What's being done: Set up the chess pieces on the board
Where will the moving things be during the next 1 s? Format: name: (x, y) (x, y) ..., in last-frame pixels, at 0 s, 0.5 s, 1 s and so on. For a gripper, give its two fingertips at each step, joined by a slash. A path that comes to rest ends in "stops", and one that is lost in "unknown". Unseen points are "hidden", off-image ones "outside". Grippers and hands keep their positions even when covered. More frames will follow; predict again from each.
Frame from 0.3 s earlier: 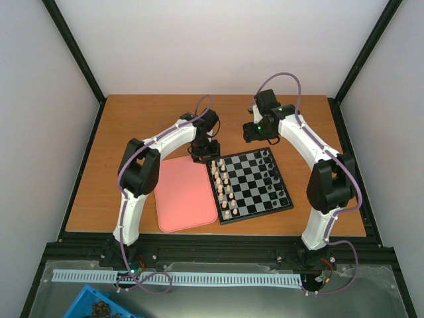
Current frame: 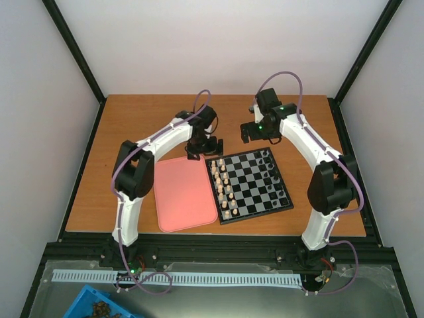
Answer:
robot's left gripper: (200, 159)/(222, 157) (174, 157)/(196, 152) (156, 154)/(177, 147)
robot's right gripper: (242, 138)/(265, 135) (239, 137)/(262, 135) (214, 142)/(237, 136)

